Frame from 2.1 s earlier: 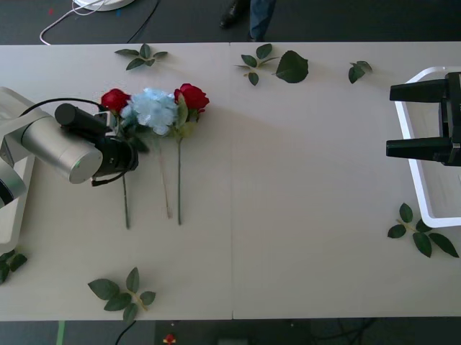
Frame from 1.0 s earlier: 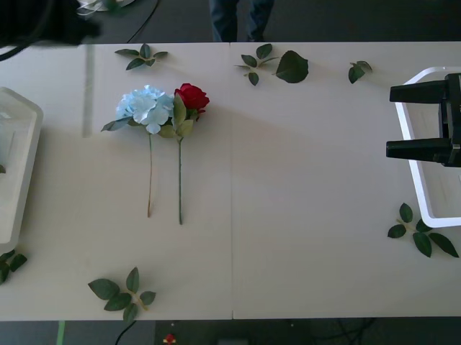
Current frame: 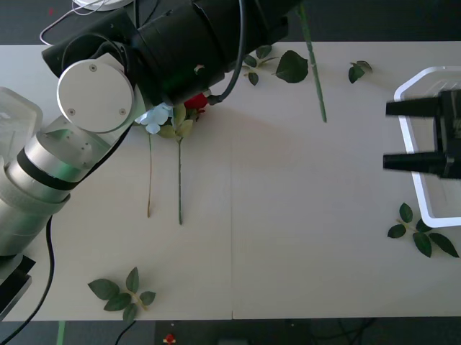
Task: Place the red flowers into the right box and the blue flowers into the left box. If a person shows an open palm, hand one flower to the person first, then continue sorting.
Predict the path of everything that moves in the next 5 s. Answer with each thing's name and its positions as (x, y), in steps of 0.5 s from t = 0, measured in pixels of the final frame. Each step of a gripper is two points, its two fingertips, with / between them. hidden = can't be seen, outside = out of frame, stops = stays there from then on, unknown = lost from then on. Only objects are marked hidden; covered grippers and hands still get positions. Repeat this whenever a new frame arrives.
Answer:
right gripper: (386, 109)/(383, 162) (380, 108)/(382, 154) (338, 85)/(336, 120) (305, 67)/(299, 92) (301, 69)/(296, 86) (297, 72)/(292, 79) outside outside outside outside outside

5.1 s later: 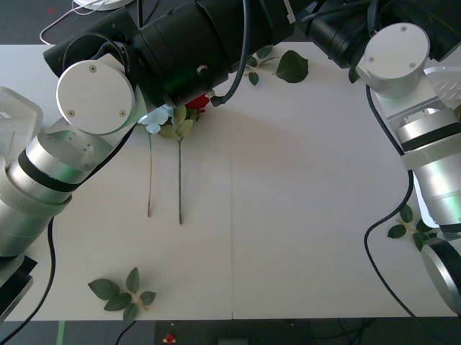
left gripper: outside outside outside outside (196, 24)/(173, 30) (163, 105)/(134, 109) (163, 121)/(134, 124) (164, 136)/(134, 139) (164, 152)/(135, 154) (149, 149)/(124, 152) (144, 146)/(121, 149)
right gripper: outside outside outside outside (360, 20)/(346, 43) (437, 47)/(416, 91) (437, 59)/(422, 110) (438, 71)/(428, 130) (438, 83)/(434, 149) stops

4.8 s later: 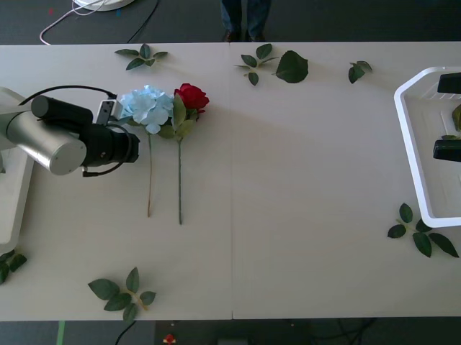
blue hydrangea: (145, 133) (145, 133) (145, 133) (145, 133) (145, 130) (143, 121) (141, 113) (137, 83) (133, 40) (132, 36) (128, 26)
left gripper: (139, 147)/(117, 150) (151, 145)/(127, 147) (162, 150)/(137, 152) (166, 159)/(142, 159) (162, 155)/(141, 155) (152, 144)/(138, 145) (141, 134)/(135, 134) (133, 103)/(130, 104) (128, 60)/(124, 62) (127, 57)/(123, 58) (126, 51)/(122, 52)

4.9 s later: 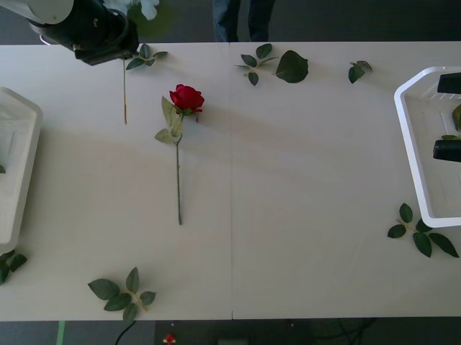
blue hydrangea: (130, 29) (118, 17) (109, 7) hidden hidden hidden hidden hidden hidden hidden hidden

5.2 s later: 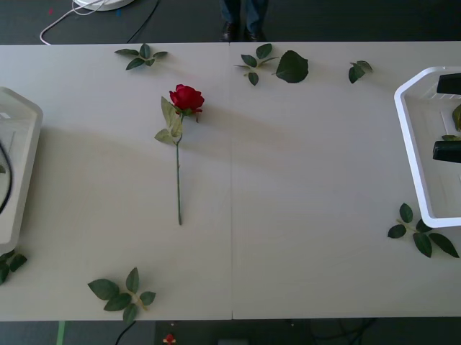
red rose with pale leaves: (179, 139) (179, 139) (179, 139) (179, 139) (179, 139) (179, 139) (179, 139) (177, 138) (175, 99) (208, 33) (282, 18)
left gripper: outside (195, 54)/(162, 63) (192, 112)/(163, 120) (182, 154)/(155, 158) (184, 160)/(158, 163) (189, 159)/(163, 161) (188, 156)/(168, 158) (179, 153)/(171, 154) (175, 110)/(171, 111) (175, 47)/(171, 49) outside

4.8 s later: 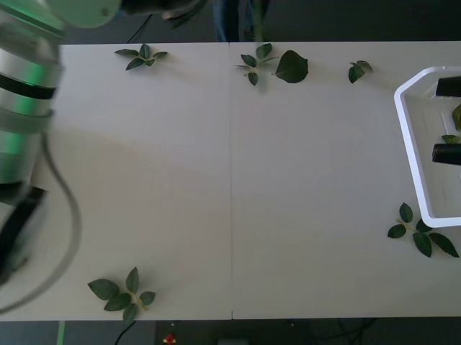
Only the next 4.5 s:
red rose with pale leaves: (258, 18) (318, 18) (315, 22) (315, 22) (315, 21) (315, 20) (317, 18) (320, 16) (321, 14) hidden
right gripper: (437, 87)/(433, 153) (437, 85)/(435, 142) (424, 70)/(418, 106) (341, 59)/(339, 85) (320, 53)/(317, 68) (300, 47)/(295, 51) (297, 41)/(292, 43) (299, 36)/(294, 38) (300, 32)/(295, 34) outside

